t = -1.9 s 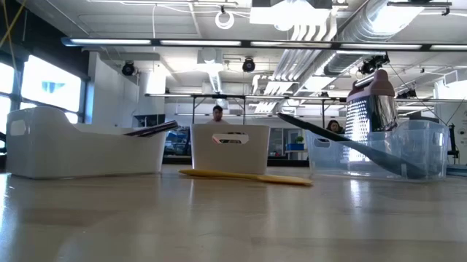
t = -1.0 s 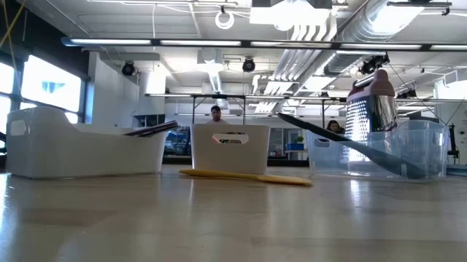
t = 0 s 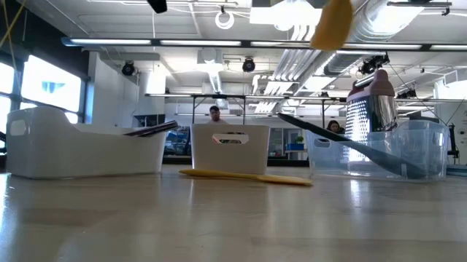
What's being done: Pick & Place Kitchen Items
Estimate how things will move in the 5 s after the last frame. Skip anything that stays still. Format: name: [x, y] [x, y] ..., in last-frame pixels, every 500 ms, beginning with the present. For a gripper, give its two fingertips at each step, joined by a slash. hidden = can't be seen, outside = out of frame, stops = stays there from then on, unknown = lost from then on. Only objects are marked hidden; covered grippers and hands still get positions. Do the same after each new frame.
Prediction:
yellow silicone spatula: [336, 12] [285, 50] [235, 88] [219, 102] [220, 113] [231, 124] [236, 131] [238, 132] hidden hidden hidden
robot's left gripper: [166, 11]/outside [118, 25]/[106, 15] [63, 75]/[42, 79] [63, 77]/[38, 75] [57, 78]/[30, 73] [44, 80]/[14, 74] [42, 80]/[12, 72] [57, 78]/[34, 70] [60, 77]/[37, 69] [80, 73]/[65, 67] [123, 69]/[116, 66]
robot's right gripper: outside [268, 42]/[269, 43] [226, 86]/[227, 88] [211, 90]/[212, 92] [211, 112]/[212, 115] [216, 119]/[218, 122] [223, 127]/[231, 130] [222, 121]/[232, 122] [223, 120]/[235, 116] [230, 71]/[243, 63] outside

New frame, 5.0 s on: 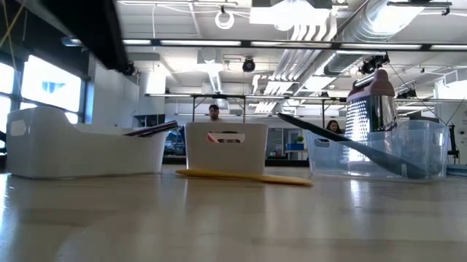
robot's left gripper: [123, 69]/[116, 66] [263, 64]/[251, 68] [288, 97]/[277, 94] [301, 122]/[290, 124] [291, 157]/[281, 160] [284, 181]/[274, 186] [281, 182]/[274, 188] [278, 184]/[271, 189] [274, 186]/[271, 188] [270, 188]/[270, 188] [265, 202]/[265, 202]

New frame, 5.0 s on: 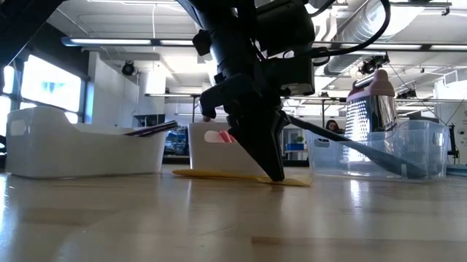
yellow silicone spatula: [242, 177] [242, 177] [242, 177] [242, 177] [242, 177] [243, 177] [246, 177] [249, 177] stops
robot's left gripper: [265, 202]/[265, 202] [265, 205]/[265, 205] [265, 205]/[265, 205] [266, 205]/[266, 205] [266, 204]/[265, 205] [273, 202]/[272, 204] [274, 212]/[272, 214] [278, 211]/[277, 214] [281, 205]/[280, 208] [283, 202]/[282, 205] [284, 198]/[284, 201]
robot's right gripper: outside outside [465, 6]/[415, 2] [412, 60]/[385, 53] outside/[403, 8] outside outside outside outside outside outside

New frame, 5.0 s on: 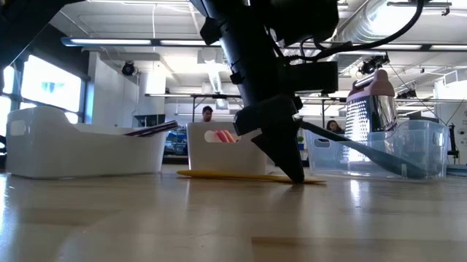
yellow silicone spatula: [252, 177] [251, 175] [246, 175] [244, 175] [244, 174] [244, 174] [244, 173] [244, 173] [245, 170] [244, 165] [240, 160]
robot's left gripper: [284, 198]/[284, 201] [288, 181]/[288, 185] [287, 180]/[287, 184] [286, 173]/[287, 187] [276, 188]/[280, 196] [273, 191]/[279, 197] [268, 209]/[273, 217] [268, 211]/[275, 218] [269, 212]/[272, 216] [269, 213]/[270, 214] [275, 203]/[275, 203]

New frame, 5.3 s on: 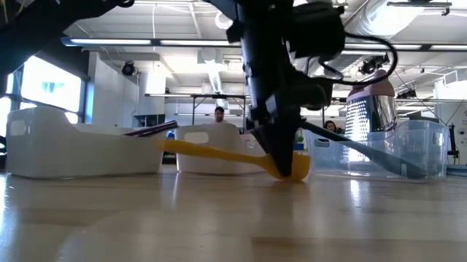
yellow silicone spatula: [237, 157] [241, 98] [244, 38] [255, 22] [261, 64] [232, 92] [217, 115] [225, 131] [240, 144] stops
robot's left gripper: [281, 181]/[281, 181] [300, 110]/[300, 110] outside outside [286, 41]/[286, 41] [249, 75]/[250, 75] [241, 93]/[241, 92] [237, 105]/[239, 101] [253, 74]/[255, 68] outside outside

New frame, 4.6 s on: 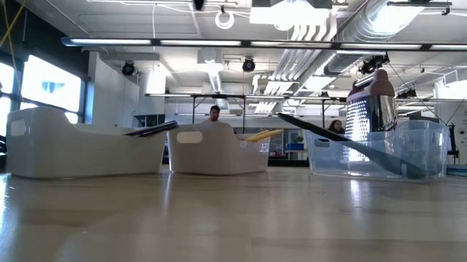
robot's left gripper: outside outside outside [87, 43]/[87, 43] [106, 52]/[106, 52] [102, 27]/[102, 27] [75, 28]/[75, 28] [59, 29]/[59, 29] stops
robot's right gripper: outside outside [421, 7]/[420, 8] [403, 42]/[403, 43] [404, 61]/[404, 61] [404, 70]/[404, 70] [403, 70]/[403, 71] [403, 77]/[403, 77] stops

